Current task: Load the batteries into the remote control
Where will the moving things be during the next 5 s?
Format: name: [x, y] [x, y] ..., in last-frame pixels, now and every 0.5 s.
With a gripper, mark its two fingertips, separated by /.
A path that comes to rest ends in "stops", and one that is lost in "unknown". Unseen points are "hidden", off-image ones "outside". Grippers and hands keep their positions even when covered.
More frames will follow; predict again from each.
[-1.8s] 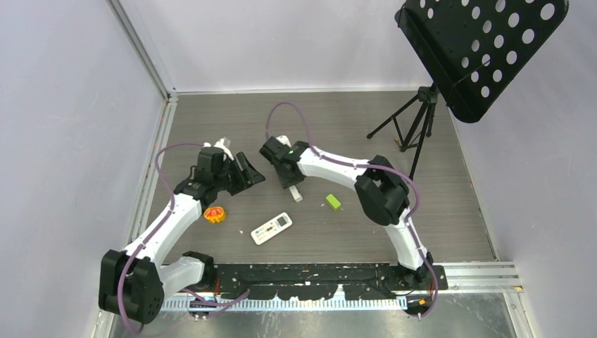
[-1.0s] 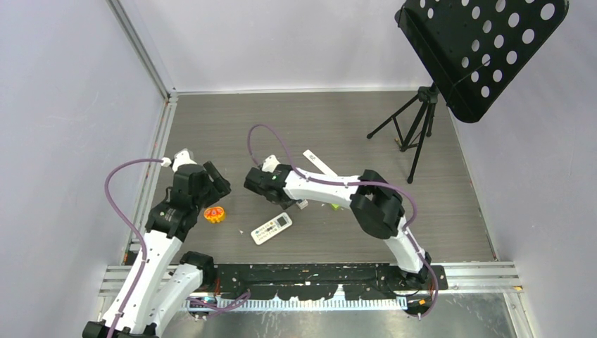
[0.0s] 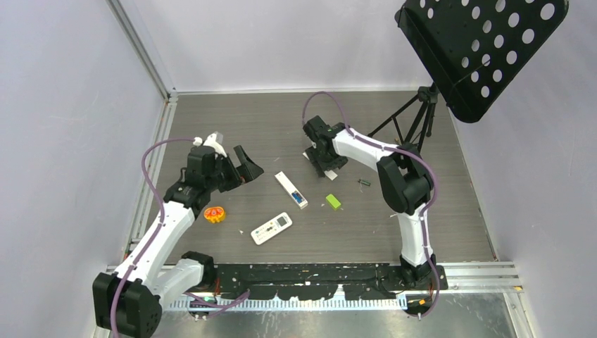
long white battery cover: [320, 164] [320, 164] [320, 163] [325, 173] [324, 176] [319, 175] [313, 180] [306, 187] stops
robot's left gripper: [241, 179]/[262, 169] [244, 174]/[266, 166] [249, 175]/[269, 166] [261, 171]/[277, 161] [277, 167]/[291, 157] [289, 163]/[300, 155] [294, 162]/[304, 153] [283, 167]/[292, 162] [269, 167]/[279, 163] [262, 166]/[273, 161] [268, 167]/[278, 161]
robot's right gripper: [324, 175]/[339, 167] [311, 159]/[322, 152] [312, 158]/[318, 154] [315, 165]/[321, 162] [314, 168]/[320, 164] [309, 166]/[314, 163] [304, 163]/[308, 161] [301, 172]/[308, 168] [297, 191]/[307, 184] [294, 182]/[303, 178] [296, 180]/[302, 177]

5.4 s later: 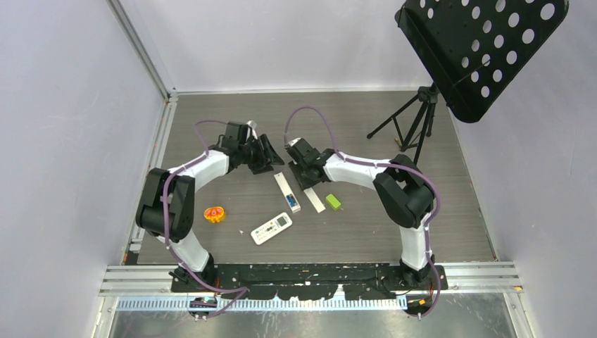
robot's left gripper: [273, 168]/[283, 162] [282, 169]/[292, 163] [293, 174]/[301, 168] [293, 174]/[298, 171] [287, 171]/[293, 168] [287, 172]/[296, 167] [290, 174]/[300, 167] [289, 174]/[300, 167] [289, 173]/[300, 167] [290, 174]/[301, 167] [296, 176]/[307, 169]
robot's right gripper: [303, 186]/[309, 182] [301, 181]/[307, 178] [301, 178]/[306, 176] [301, 177]/[313, 174] [300, 191]/[314, 187] [303, 187]/[309, 186] [304, 188]/[315, 186] [308, 197]/[323, 194] [308, 196]/[319, 195] [312, 195]/[319, 195] [314, 193]/[319, 193]

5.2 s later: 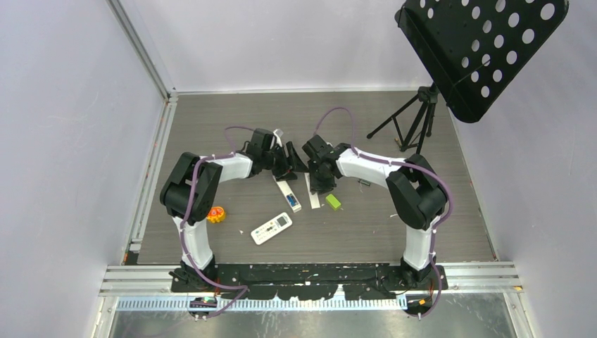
long white battery cover: [312, 190] [312, 190] [312, 190] [312, 188] [305, 180] [300, 177] [300, 177] [302, 178] [305, 180] [308, 191] [306, 193]
robot's left gripper: [297, 176]/[308, 170] [296, 176]/[306, 170] [296, 176]/[306, 170] [297, 177]/[307, 171] [300, 178]/[311, 170] [299, 178]/[310, 173] [286, 166]/[296, 160] [273, 160]/[284, 154] [275, 166]/[286, 160] [294, 176]/[305, 170] [300, 178]/[311, 173]
robot's right gripper: [313, 193]/[320, 193] [311, 204]/[325, 201] [313, 206]/[320, 204] [313, 203]/[320, 202] [310, 196]/[314, 196] [309, 195]/[320, 197] [297, 180]/[317, 184] [296, 178]/[315, 182] [303, 181]/[310, 183] [307, 193]/[314, 194] [305, 195]/[311, 196]

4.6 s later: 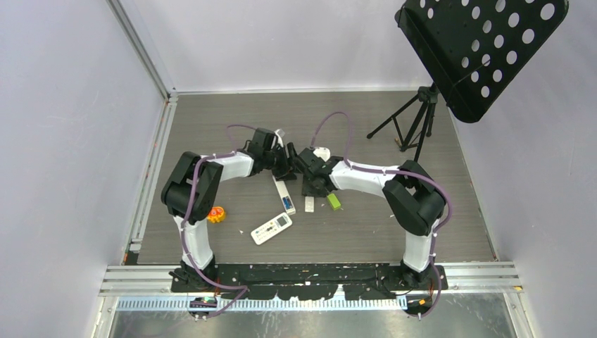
long white battery cover: [309, 192] [306, 193] [304, 190] [307, 183] [308, 159] [307, 153] [295, 151] hidden hidden [290, 148] [293, 137]
robot's left gripper: [296, 177]/[307, 171] [301, 178]/[311, 173] [305, 181]/[307, 180] [307, 173]/[308, 173] [313, 146]/[313, 146] [312, 142]/[313, 142] [277, 135]/[299, 131] [273, 142]/[285, 140] [281, 144]/[281, 144] [289, 136]/[290, 136] [289, 127]/[289, 127]
robot's right gripper: [307, 194]/[314, 195] [305, 195]/[312, 196] [302, 192]/[309, 193] [301, 178]/[320, 181] [313, 175]/[324, 176] [299, 174]/[299, 173] [288, 165]/[288, 165] [284, 167]/[284, 167] [279, 176]/[298, 167] [308, 171]/[323, 180] [300, 157]/[303, 169]

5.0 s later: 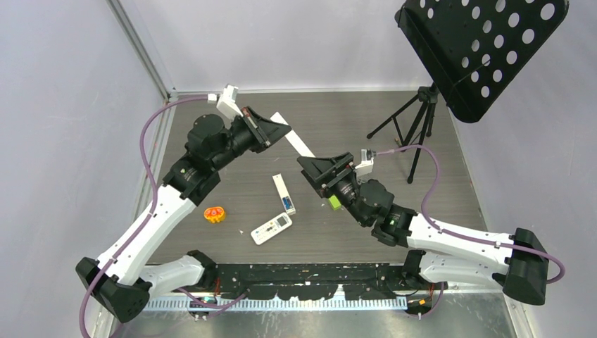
slim white remote body with blue battery compartment: [284, 194] [284, 194] [284, 194] [284, 194] [285, 193] [294, 188] stops
long white battery cover: [294, 137] [289, 139] [303, 152] [319, 165] [329, 175] [329, 182] [314, 179] [298, 176] stops
robot's left gripper: [289, 127]/[289, 126] [285, 129]/[285, 129] [280, 139]/[285, 134] [248, 198]/[261, 194] [266, 203]/[272, 202] [287, 196]/[293, 194] [275, 182]/[286, 177] [251, 174]/[272, 163] [260, 180]/[274, 171] stops
robot's right gripper: [299, 158]/[303, 169] [304, 155]/[304, 160] [305, 155]/[305, 155] [327, 171]/[327, 171] [332, 176]/[332, 176] [337, 188]/[337, 188] [323, 178]/[323, 178] [304, 175]/[304, 175] [306, 180]/[307, 180] stops

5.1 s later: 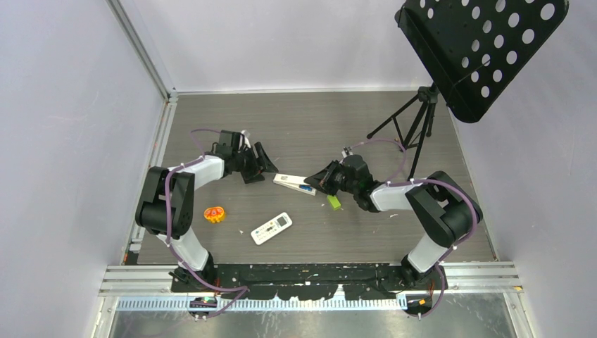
robot's left gripper: [265, 178]/[277, 170] [267, 178]/[278, 171] [271, 178]/[279, 174] [274, 178]/[281, 174] [274, 177]/[281, 174] [274, 177]/[281, 174] [274, 177]/[282, 174] [276, 178]/[282, 176] [279, 177]/[281, 176] [278, 174]/[280, 174] [261, 171]/[281, 168]
robot's right gripper: [307, 181]/[307, 181] [310, 186]/[310, 186] [312, 188]/[312, 188] [313, 188]/[316, 192] [322, 195]/[327, 201] [321, 194]/[326, 199] [320, 195]/[324, 198] [322, 195]/[324, 196] [320, 194]/[321, 194] [317, 192]/[317, 192] [315, 186]/[328, 190]

